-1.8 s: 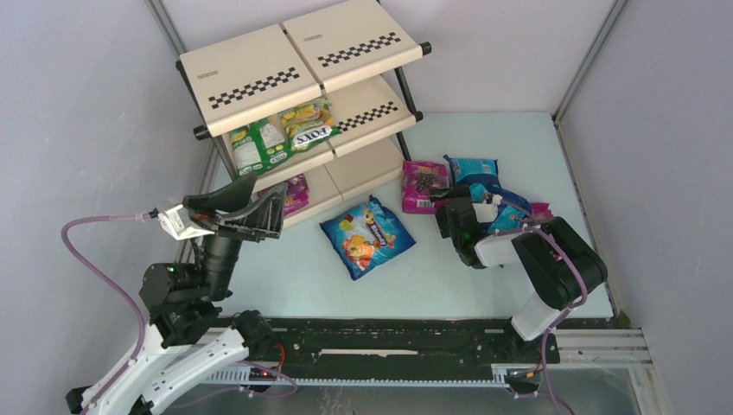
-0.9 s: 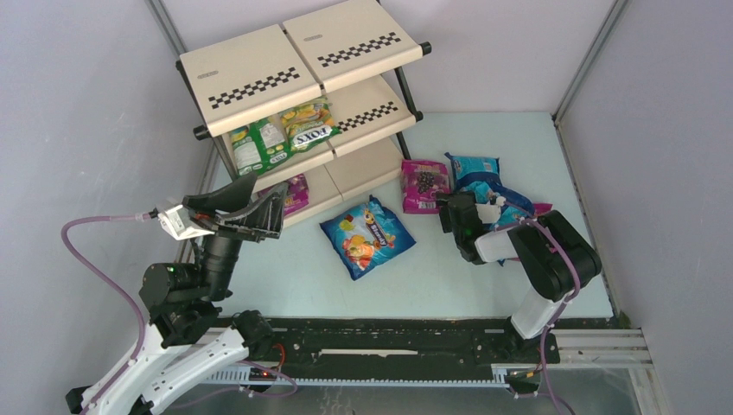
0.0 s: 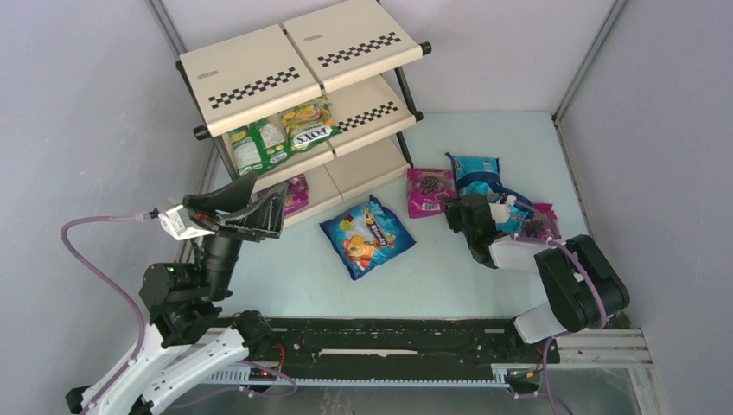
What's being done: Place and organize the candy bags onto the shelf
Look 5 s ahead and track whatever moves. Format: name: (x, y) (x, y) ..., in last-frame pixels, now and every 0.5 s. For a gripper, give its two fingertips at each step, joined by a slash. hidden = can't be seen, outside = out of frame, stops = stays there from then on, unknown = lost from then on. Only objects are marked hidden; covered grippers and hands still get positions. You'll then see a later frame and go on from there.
purple candy bag: (431, 193) (426, 196) (414, 189) (376, 174) (348, 172) (334, 174) (327, 176) stops
robot's right gripper: (445, 199)/(446, 205) (443, 198)/(443, 201) (432, 191)/(432, 193) (399, 171)/(399, 171) (359, 170)/(360, 170) (344, 167)/(344, 167) (335, 171)/(335, 171) (345, 172)/(351, 183) (392, 218)/(410, 224) (477, 221)/(505, 234) (559, 233)/(568, 262)

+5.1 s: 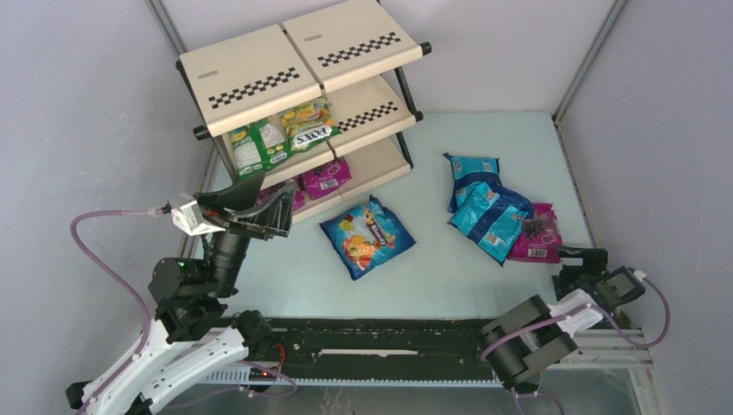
purple candy bag: (535, 233) (535, 233) (535, 233) (536, 232) (553, 238) (555, 237) (552, 198) (427, 203) (404, 180) (391, 157) (377, 162)
robot's left gripper: (265, 171)/(296, 180) (264, 171)/(295, 180) (262, 171)/(292, 179) (262, 171)/(292, 179) (262, 171)/(292, 179) (262, 171)/(292, 179) (263, 170)/(293, 179) (263, 170)/(293, 179) (261, 171)/(290, 180) (258, 173)/(286, 183) (253, 173)/(281, 183)
robot's right gripper: (555, 246)/(555, 273) (559, 240)/(556, 266) (548, 239)/(546, 261) (549, 244)/(548, 251) (567, 238)/(568, 243) (570, 233)/(571, 236) (554, 185)/(555, 186) (444, 190)/(445, 191) (419, 169)/(419, 170) (406, 146)/(406, 147) (393, 152)/(393, 153)

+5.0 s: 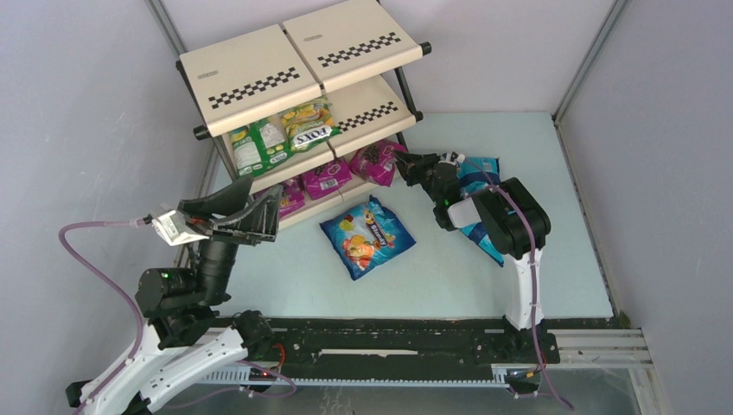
blue Slendy candy bag with fruit print: (366, 237) (366, 237) (366, 237) (366, 237) (366, 237) (366, 237) (367, 237) (374, 239) (403, 243) stops
robot's left gripper: (253, 173)/(281, 183) (252, 173)/(280, 182) (253, 174)/(281, 183) (251, 174)/(280, 182) (251, 174)/(280, 182) (265, 171)/(297, 179) (266, 171)/(297, 180) (266, 171)/(297, 180) (275, 170)/(307, 180) stops
robot's right gripper: (393, 151)/(393, 152) (395, 157)/(395, 157) (388, 150)/(389, 151) (385, 151)/(385, 152) (382, 162)/(394, 174) (389, 228)/(406, 231) (387, 235)/(391, 236) (406, 250)/(406, 250) (426, 269)/(426, 269) (404, 275)/(416, 278) (423, 256)/(439, 267)

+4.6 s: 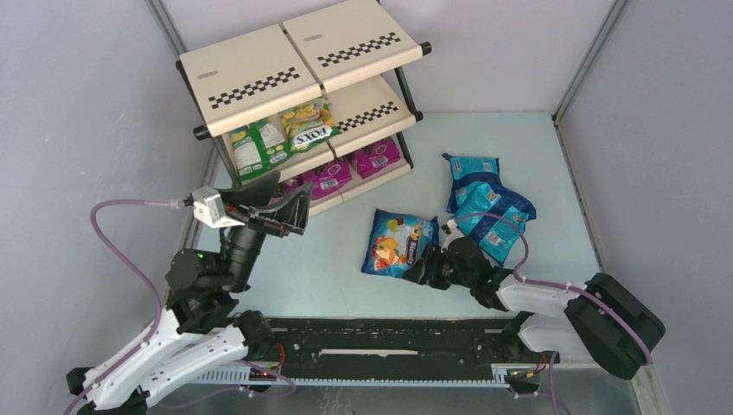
blue Slendy candy bag with fruit print: (400, 245) (401, 245) (401, 245) (397, 246) (393, 256) (398, 266) (410, 238) (399, 121) (392, 43) (376, 40) (360, 37)
robot's left gripper: (281, 171)/(313, 181) (280, 171)/(311, 182) (279, 171)/(310, 182) (279, 171)/(310, 182) (279, 171)/(310, 182) (279, 171)/(310, 182) (277, 171)/(308, 182) (268, 172)/(298, 183) (252, 174)/(281, 184) (247, 174)/(276, 184) (254, 173)/(283, 183)
robot's right gripper: (403, 275)/(417, 278) (423, 256)/(439, 267) (412, 232)/(422, 245) (403, 230)/(409, 240) (404, 250)/(405, 251) (407, 261)/(408, 262) (419, 239)/(420, 240) (426, 128)/(427, 129) (402, 20)/(402, 21) (374, 19)/(377, 26) (380, 29)/(393, 50)

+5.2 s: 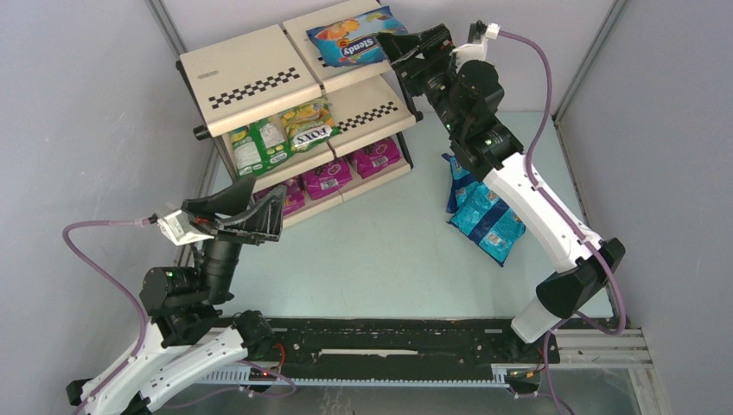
blue candy bag with navy stripe: (493, 221) (493, 221) (493, 221) (493, 221) (493, 221) (493, 221) (493, 221) (490, 221) (472, 219) (458, 219) (457, 219)
robot's left gripper: (256, 173)/(285, 183) (255, 173)/(284, 183) (250, 174)/(278, 184) (246, 175)/(274, 185) (247, 175)/(274, 185) (253, 175)/(280, 186) (279, 172)/(311, 182) (288, 173)/(319, 184) (281, 173)/(312, 183) stops
robot's right gripper: (378, 36)/(391, 55) (366, 50)/(379, 66) (359, 47)/(359, 47) (352, 36)/(352, 36) (356, 30)/(368, 42) (436, 122)/(461, 129) (488, 229)/(515, 244) (506, 232)/(517, 255) (441, 240)/(456, 253) (408, 233)/(426, 238) (487, 209)/(504, 227)

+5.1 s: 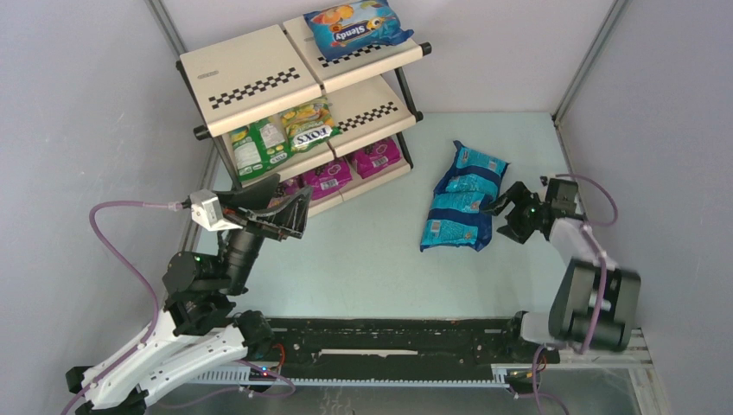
blue candy bag with navy stripe: (457, 219) (441, 224) (418, 226) (418, 226) (419, 226) (426, 226) (442, 218) (458, 161) (412, 80) (312, 52) (307, 51)
robot's left gripper: (281, 173)/(311, 184) (281, 173)/(312, 184) (283, 173)/(314, 184) (283, 173)/(314, 184) (280, 173)/(311, 184) (284, 173)/(315, 184) (271, 171)/(302, 179) (272, 169)/(302, 178) (259, 170)/(289, 178) (242, 173)/(270, 180) (237, 174)/(265, 180)
robot's right gripper: (481, 210)/(496, 228) (436, 226)/(446, 234) (435, 231)/(447, 247) (430, 217)/(438, 236) (425, 217)/(429, 228) (428, 217)/(430, 222) (439, 219)/(443, 223) (460, 183)/(464, 186) (439, 89)/(443, 91) (324, 37)/(328, 40) (315, 40)/(322, 46)

